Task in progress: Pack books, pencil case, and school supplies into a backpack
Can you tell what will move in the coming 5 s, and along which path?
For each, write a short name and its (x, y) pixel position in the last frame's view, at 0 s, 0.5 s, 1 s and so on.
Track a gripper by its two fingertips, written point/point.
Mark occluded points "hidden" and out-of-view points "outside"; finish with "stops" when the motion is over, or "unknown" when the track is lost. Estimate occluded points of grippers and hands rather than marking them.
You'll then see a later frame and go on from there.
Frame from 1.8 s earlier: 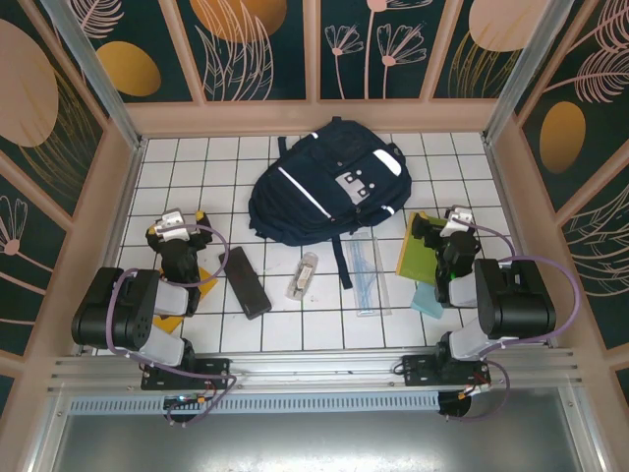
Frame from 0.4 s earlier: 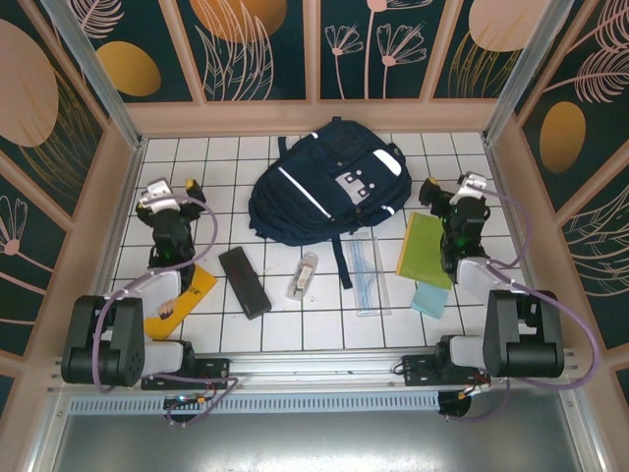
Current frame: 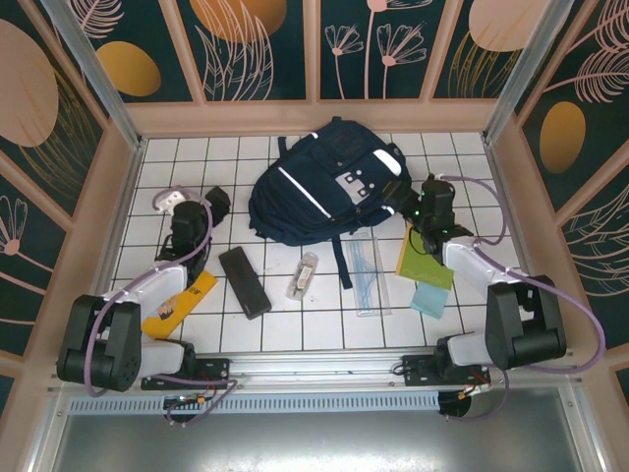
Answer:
navy backpack: (330, 185) (330, 185) (330, 185) (320, 175) (315, 174) (312, 174) (312, 174) (313, 174) (314, 175) (316, 175) (323, 177)
left gripper: (200, 200)/(222, 194) (246, 204)/(259, 213) (251, 199)/(262, 208) (296, 210)/(302, 222) (330, 216)/(332, 230) (336, 214)/(337, 228) (332, 206)/(335, 217) (329, 207)/(332, 216) (327, 211)/(329, 219) (324, 215)/(326, 222) (316, 223)/(317, 229)
right gripper: (389, 185)/(397, 202) (370, 206)/(386, 236) (366, 206)/(374, 229) (355, 189)/(360, 196) (352, 179)/(356, 186) (348, 175)/(352, 182) (348, 176)/(352, 183) (349, 178)/(353, 185) (351, 181)/(355, 188) (352, 183)/(356, 190) (360, 177)/(364, 184)

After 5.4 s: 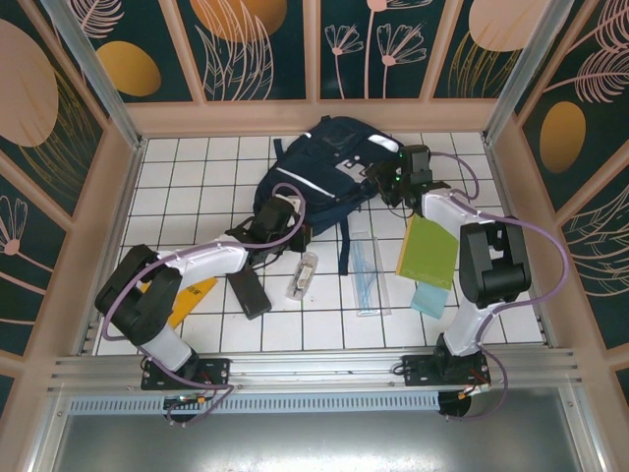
navy backpack: (329, 178) (342, 179) (342, 179) (340, 180) (343, 181) (335, 183) stops
left gripper: (309, 230)/(310, 235) (343, 229)/(343, 234) (342, 229)/(342, 234) (328, 233)/(328, 238) (296, 232)/(296, 237) (294, 241)/(294, 246) (306, 240)/(306, 245) (318, 236)/(318, 242) (319, 238)/(319, 244) stops
right gripper: (367, 171)/(371, 178) (378, 200)/(398, 231) (347, 215)/(358, 244) (340, 221)/(347, 230) (347, 221)/(351, 227) (360, 206)/(363, 212) (373, 190)/(378, 198) (370, 194)/(384, 211) (355, 218)/(373, 238) (362, 223)/(368, 231) (366, 220)/(369, 226)

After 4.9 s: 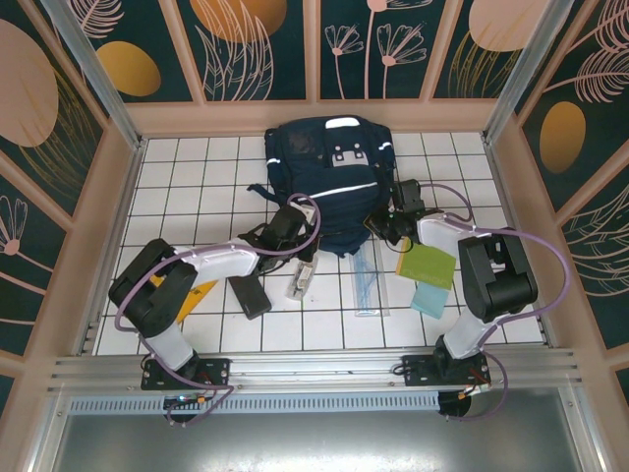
left gripper: (320, 237)/(320, 246) (324, 240)/(323, 250) (322, 239)/(321, 245) (301, 240)/(300, 246) (312, 224)/(313, 236) (327, 217)/(330, 230) (326, 219)/(329, 229) (320, 220)/(322, 227) (294, 215)/(297, 220) (282, 203)/(284, 208) (274, 191)/(276, 196)
right gripper: (366, 220)/(369, 226) (366, 220)/(369, 226) (366, 219)/(369, 225) (380, 214)/(382, 220) (379, 212)/(382, 218) (374, 213)/(376, 219) stops

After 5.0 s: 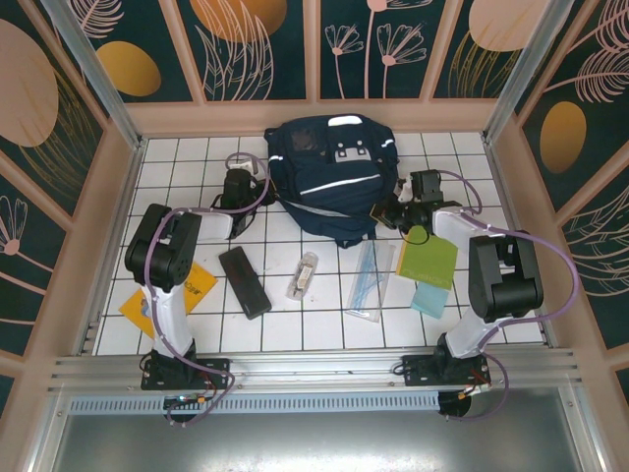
green notebook: (428, 251) (428, 251) (428, 251) (426, 250) (419, 249) (412, 248) (408, 249) (416, 241) (427, 232) (437, 223) (408, 217)
ruler set in clear pouch: (371, 279) (371, 279) (371, 279) (369, 279) (364, 279) (359, 279) (358, 279) (361, 278) (364, 277) stops
left gripper: (274, 191)/(276, 196) (269, 190)/(271, 195) (266, 179)/(272, 190) (273, 174)/(281, 191) (322, 194)/(327, 210) (371, 214)/(372, 230) (387, 232)/(386, 247) (385, 228)/(385, 243) (382, 219)/(382, 234) (378, 210)/(379, 225) (365, 205)/(362, 224)
right gripper: (371, 210)/(374, 216) (372, 210)/(375, 216) (397, 198)/(406, 208) (417, 192)/(431, 206) (421, 210)/(435, 227) (425, 228)/(439, 248) (422, 237)/(436, 254) (424, 230)/(435, 243) (428, 220)/(436, 229) (432, 210)/(436, 215) (402, 207)/(405, 212)

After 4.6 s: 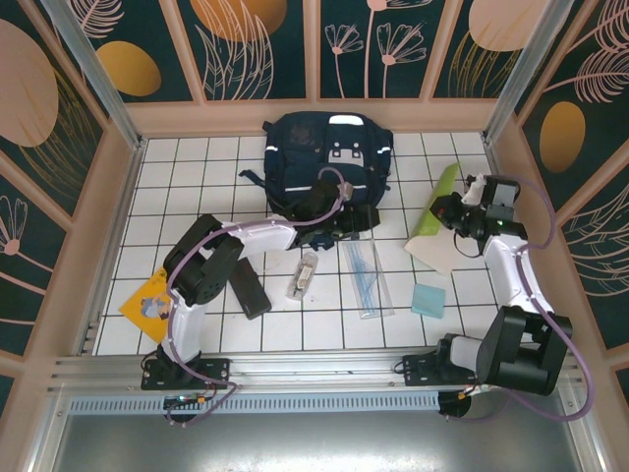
green notebook: (439, 221) (401, 216) (372, 213) (376, 219) (367, 220) (360, 211) (352, 182) (372, 175) (399, 174) (416, 181) (417, 187)
left gripper: (377, 208)/(378, 223) (362, 205)/(358, 224) (351, 202)/(342, 225) (353, 203)/(345, 223) (351, 211)/(346, 223) (346, 212)/(344, 217) (340, 186)/(339, 192) (348, 178)/(347, 188) (358, 175)/(357, 189) (361, 196)/(354, 209) (357, 211)/(348, 223)
right gripper: (432, 207)/(436, 212) (394, 207)/(398, 212) (371, 209)/(374, 214) (389, 220)/(392, 225) (378, 223)/(382, 228) (374, 205)/(391, 222) (357, 198)/(374, 222) (373, 197)/(384, 214) (399, 195)/(405, 204) (414, 201)/(418, 206) (415, 205)/(419, 210)

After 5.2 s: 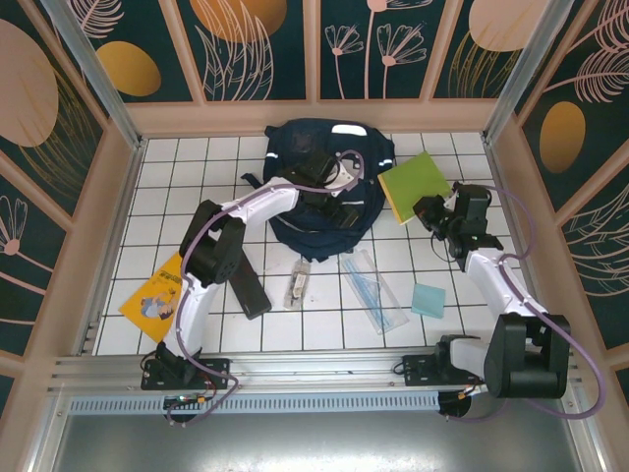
green notebook: (417, 188) (417, 190) (422, 191) (422, 194) (378, 199) (359, 191) (344, 187) (343, 196) hidden hidden hidden
left gripper: (357, 215)/(347, 227) (352, 212)/(345, 220) (350, 205)/(345, 211) (358, 172)/(356, 178) (351, 148)/(350, 154) (349, 147)/(349, 153) (348, 145)/(348, 151) (350, 149)/(350, 155) (345, 150)/(348, 161) (288, 171)/(296, 186) (212, 219)/(224, 232)
right gripper: (415, 206)/(419, 210) (415, 208)/(419, 213) (419, 209)/(423, 214) (420, 213)/(424, 218) (385, 218)/(389, 223) (366, 206)/(370, 211) (352, 191)/(360, 204) (370, 181)/(384, 203) (362, 175)/(377, 193) (335, 179)/(344, 195) (314, 189)/(316, 204)

